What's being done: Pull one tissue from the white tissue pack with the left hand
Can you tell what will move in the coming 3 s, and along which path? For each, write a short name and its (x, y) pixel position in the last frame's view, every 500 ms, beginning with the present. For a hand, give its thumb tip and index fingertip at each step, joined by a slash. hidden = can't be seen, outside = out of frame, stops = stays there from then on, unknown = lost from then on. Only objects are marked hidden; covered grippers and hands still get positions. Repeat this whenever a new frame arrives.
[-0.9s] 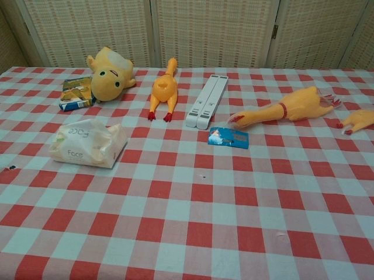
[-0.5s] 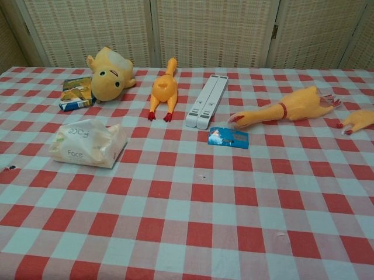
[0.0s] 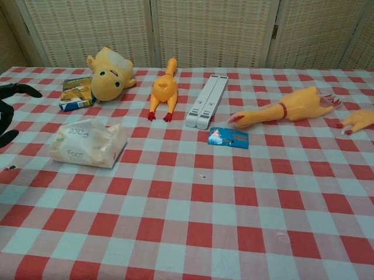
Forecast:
white tissue: (84, 133) (84, 133) (81, 130) (66, 119) (15, 117) (6, 155) (9, 167)
five-fingered robot hand: (18, 132)/(41, 96) (63, 143)/(82, 116) (66, 131)/(75, 115) (42, 110)/(45, 98) outside outside outside

